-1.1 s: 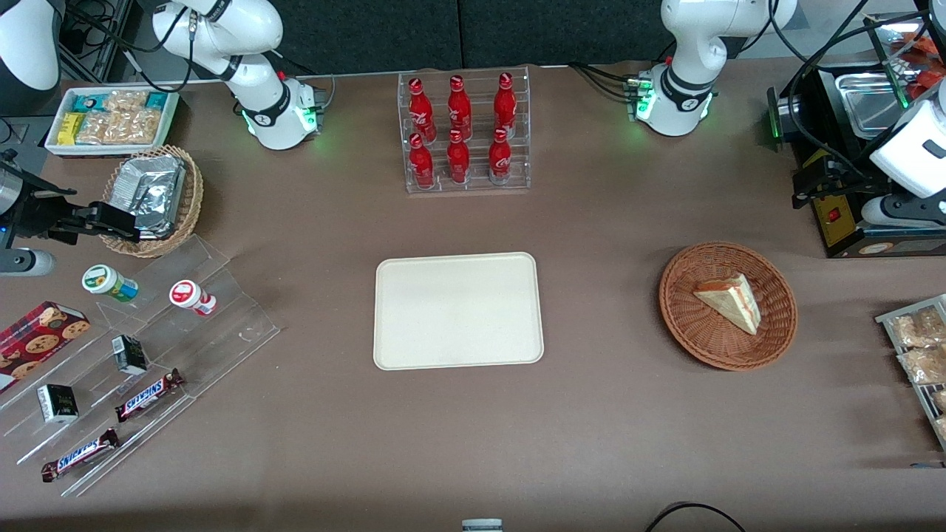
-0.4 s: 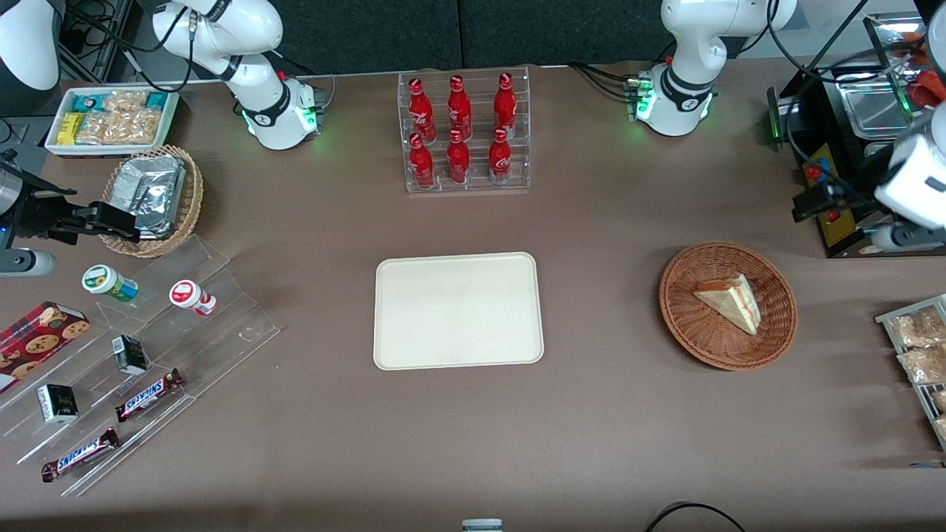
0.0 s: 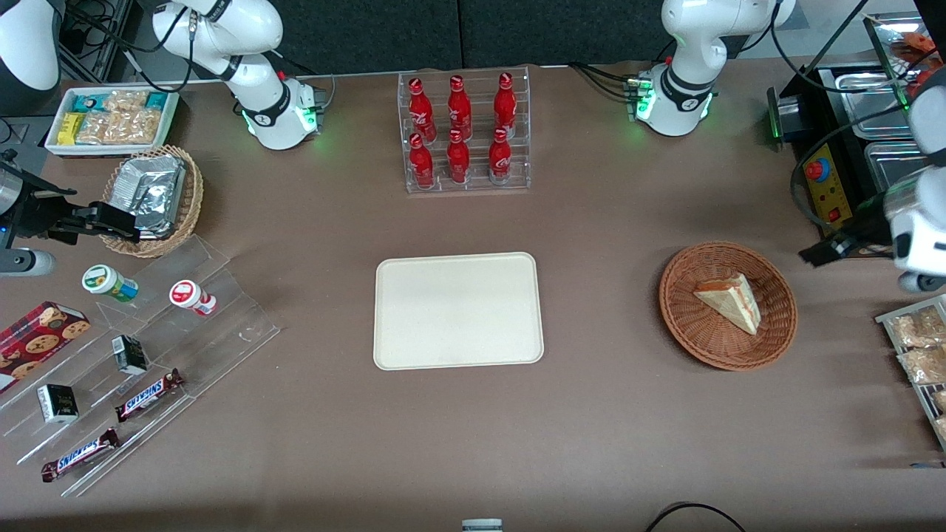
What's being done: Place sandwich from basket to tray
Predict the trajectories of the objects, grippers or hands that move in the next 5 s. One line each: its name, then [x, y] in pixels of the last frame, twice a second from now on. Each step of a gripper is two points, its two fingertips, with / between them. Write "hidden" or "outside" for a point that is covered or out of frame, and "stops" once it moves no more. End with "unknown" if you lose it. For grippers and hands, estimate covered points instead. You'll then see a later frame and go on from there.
triangular sandwich: [732, 303] [732, 303] [732, 303] [730, 302] [708, 295] [686, 288] [625, 284] [549, 283] [491, 274] [473, 287] [467, 305]
gripper: [805, 255]/[845, 226] [757, 289]/[781, 257] [738, 304]/[758, 272] [715, 316]/[735, 286] [723, 307]/[730, 296] [705, 289]/[712, 283] [618, 269]/[626, 264] [532, 258]/[540, 254] [480, 252]/[487, 250] [467, 273]/[474, 272] [466, 297]/[473, 297]

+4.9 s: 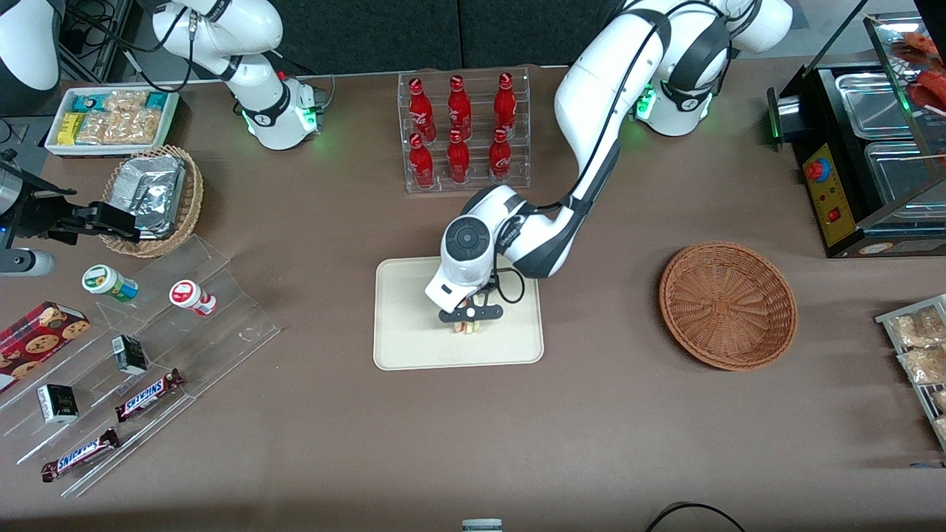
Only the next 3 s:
gripper: [465, 295]/[471, 294] [462, 301]/[477, 300] [469, 301]/[509, 297] [547, 276]/[592, 273] [635, 252]/[681, 253] [722, 237]/[771, 238] [775, 212]/[831, 211]

